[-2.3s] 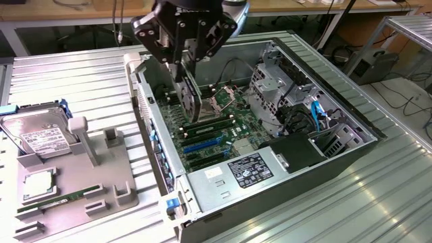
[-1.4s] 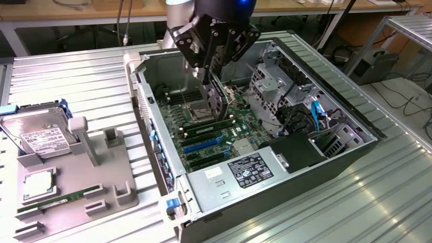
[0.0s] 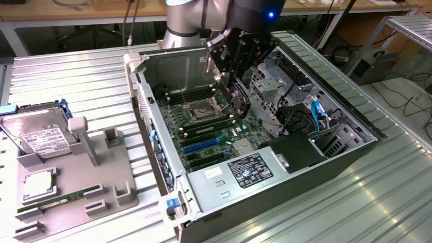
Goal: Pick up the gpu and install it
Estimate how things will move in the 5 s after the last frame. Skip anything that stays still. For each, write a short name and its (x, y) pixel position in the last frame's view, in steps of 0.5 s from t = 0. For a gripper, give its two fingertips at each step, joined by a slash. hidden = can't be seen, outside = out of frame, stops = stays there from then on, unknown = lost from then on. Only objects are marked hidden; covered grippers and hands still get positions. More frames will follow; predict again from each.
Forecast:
gripper: (235, 83)/(228, 84) (239, 85)/(232, 87) (239, 86)/(232, 87) (239, 86)/(232, 87) (239, 86)/(232, 87) (239, 86)/(232, 87) (238, 86)/(232, 88) (237, 86)/(231, 89) stops

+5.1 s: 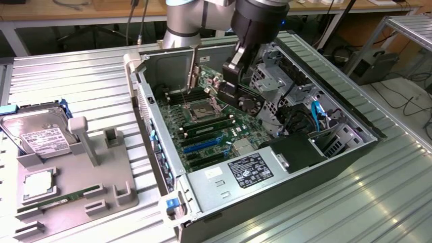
graphics card with black fan: (229, 91) (228, 92) (227, 92) (226, 93) (225, 95) (224, 97) (223, 99) (222, 101) (221, 104) (219, 107) (215, 111)
gripper: (235, 88)/(231, 92) (234, 88)/(231, 93) (233, 89)/(232, 94) (233, 90)/(232, 95) (232, 91)/(232, 96) (231, 92)/(232, 98) (231, 93)/(233, 99) (230, 94)/(233, 100) (230, 95)/(233, 101) (227, 97)/(230, 103) (221, 101)/(225, 107)

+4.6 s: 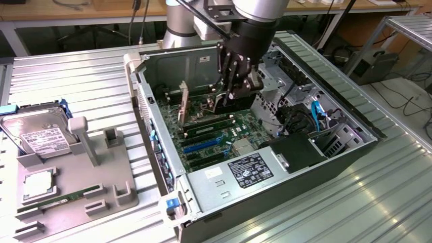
graphics card with black fan: (218, 107) (214, 112) (211, 116) (209, 118) (208, 121) (206, 124) (206, 127) (205, 131) (204, 133) (202, 136) (202, 137)
gripper: (226, 98)/(229, 104) (220, 102)/(224, 108) (217, 106)/(220, 112) (215, 110)/(218, 116) (213, 114)/(217, 120) (212, 118)/(215, 124) (211, 121)/(214, 127) (210, 124)/(213, 130) (209, 127)/(212, 133) (208, 130)/(211, 136) (207, 132)/(210, 138)

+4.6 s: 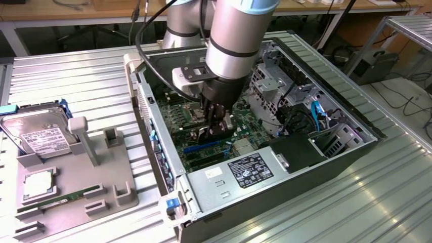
gripper: (208, 131)/(211, 136) (207, 132)/(210, 138) (206, 132)/(209, 138) (206, 133)/(209, 139) (205, 134)/(208, 140) (204, 136)/(207, 142) (204, 136)/(207, 142) (204, 132)/(208, 140) (205, 125)/(209, 134) (204, 124)/(207, 129) (201, 130)/(201, 130)

